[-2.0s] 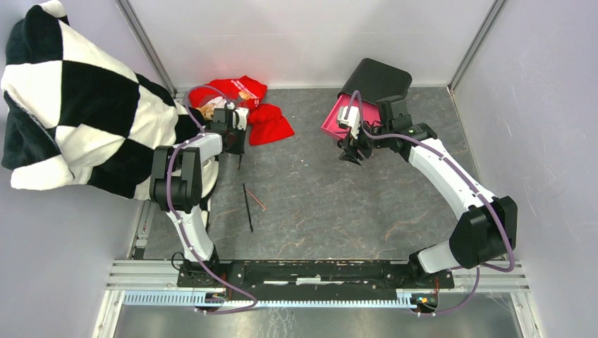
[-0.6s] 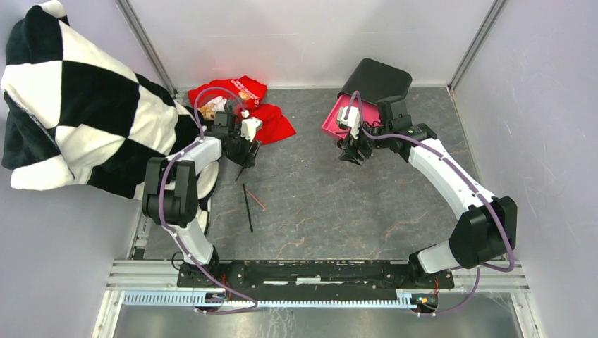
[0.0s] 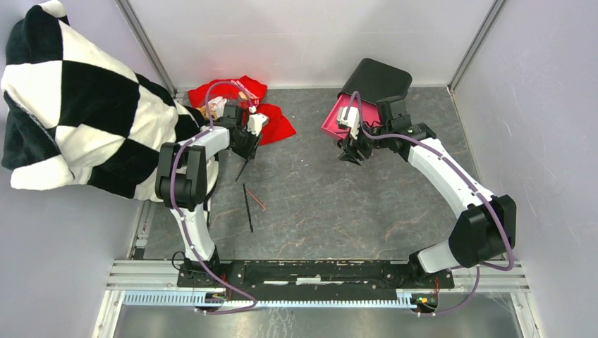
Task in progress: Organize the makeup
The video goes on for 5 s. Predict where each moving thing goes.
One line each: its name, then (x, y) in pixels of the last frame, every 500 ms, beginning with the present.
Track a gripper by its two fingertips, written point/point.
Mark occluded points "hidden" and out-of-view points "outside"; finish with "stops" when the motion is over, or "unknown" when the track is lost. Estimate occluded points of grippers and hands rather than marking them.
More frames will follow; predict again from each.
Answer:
thin black makeup pencil: (244, 166) (244, 167) (250, 179) (255, 190) stops
robot's left gripper: (249, 154)/(254, 158) (249, 160)/(249, 160) (267, 171)/(267, 171) (279, 169)/(280, 169) (246, 140)/(261, 153) (213, 116)/(240, 124) stops
robot's right gripper: (339, 157)/(343, 142) (339, 158)/(343, 142) (340, 158)/(343, 143) (341, 159)/(345, 144) (306, 174)/(310, 159) (260, 193)/(267, 174) (256, 197)/(261, 183) stops

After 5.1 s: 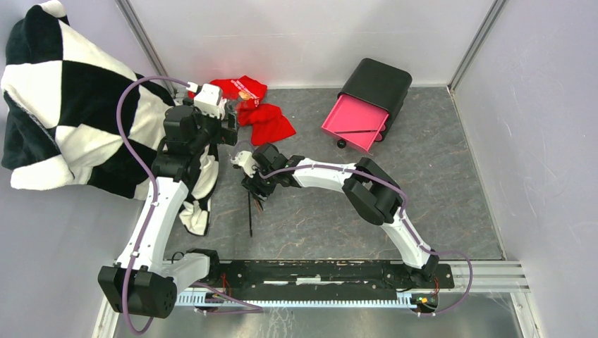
thin black makeup pencil: (254, 192) (270, 179) (287, 166) (304, 139) (328, 120) (351, 130) (353, 131) hidden (353, 131) stops
robot's right gripper: (255, 196)/(261, 185) (261, 192)/(264, 186) (296, 178)/(296, 178) (317, 144)/(317, 144) (350, 117)/(350, 117) (364, 119)/(364, 119) (364, 123)/(363, 106) (315, 138)/(319, 118) (270, 185)/(274, 171) (250, 203)/(255, 190) (252, 205)/(257, 193)

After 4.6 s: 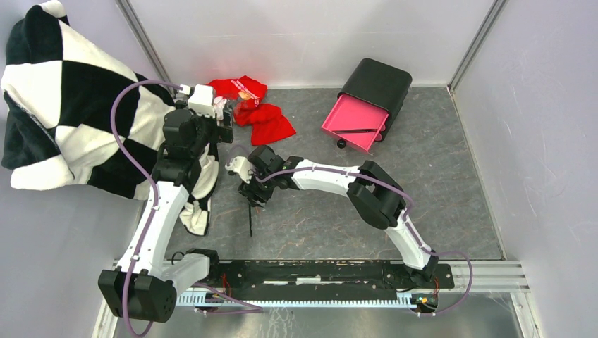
short orange makeup pencil: (254, 201) (254, 201) (254, 199) (291, 176) hidden hidden hidden hidden (361, 130) stops
long black makeup brush: (249, 211) (249, 211) (249, 211) (248, 211) (248, 211) (248, 211) (248, 211) (248, 211) (249, 211) (255, 209) (261, 207)
robot's right gripper: (252, 204)/(256, 192) (253, 206)/(257, 194) (255, 200)/(257, 194) (291, 178)/(291, 178) (313, 147)/(313, 147) (342, 107)/(342, 107) (354, 119)/(358, 109) (326, 128)/(335, 108) (262, 192)/(268, 174) (236, 219)/(240, 200) (251, 218)/(255, 199)

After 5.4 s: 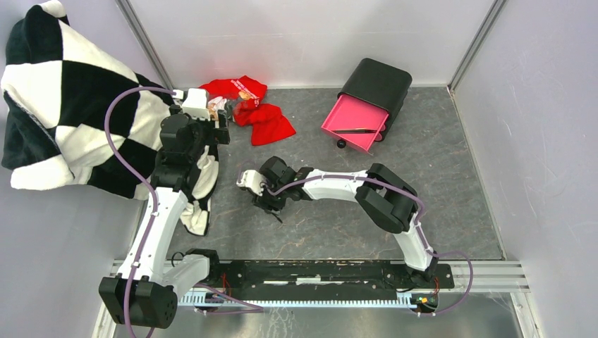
long black makeup brush: (265, 205) (279, 186) (294, 163) (334, 125) (354, 123) (355, 125) stops
robot's left gripper: (197, 118)/(226, 120) (196, 118)/(226, 120) (197, 118)/(226, 121) (200, 118)/(228, 121) (200, 119)/(229, 122) (201, 120)/(229, 123) (202, 120)/(230, 123) (207, 121)/(235, 125) (254, 133)/(275, 144) (307, 153)/(323, 165) (337, 148)/(350, 154)
robot's right gripper: (267, 210)/(270, 198) (279, 196)/(279, 196) (303, 163)/(303, 163) (341, 118)/(341, 118) (364, 113)/(364, 113) (361, 119)/(361, 119) (357, 121)/(356, 103) (345, 130)/(347, 108) (349, 158)/(356, 138) (375, 156)/(390, 140) (384, 154)/(401, 140)

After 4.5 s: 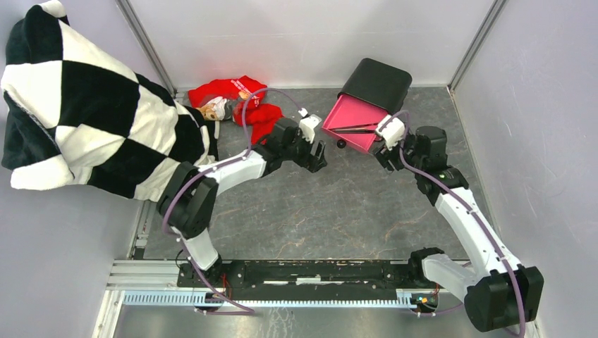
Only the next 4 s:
thin black makeup pencil: (353, 131) (355, 131) (361, 126) (364, 121) hidden hidden hidden hidden hidden
short orange makeup pencil: (361, 130) (361, 130) (366, 125) (368, 120) hidden hidden hidden hidden hidden
long black makeup brush: (355, 126) (359, 125) (363, 120) (366, 114) (368, 110) hidden hidden hidden hidden
pink drawer: (354, 122) (357, 122) (362, 118) (366, 111) (368, 105) stops
robot's left gripper: (311, 153)/(326, 163) (338, 149)/(350, 154) (349, 144)/(354, 145) (356, 132)/(361, 134) (361, 113)/(375, 118) (350, 120)/(365, 125) (291, 129)/(310, 141) (233, 126)/(258, 132) (224, 124)/(251, 135)
robot's right gripper: (377, 155)/(393, 140) (384, 155)/(401, 140) (385, 155)/(402, 141) (386, 154)/(403, 141) (388, 154)/(405, 140) (389, 154)/(406, 140) (388, 151)/(412, 136) (392, 143)/(419, 131) (395, 143)/(423, 130)

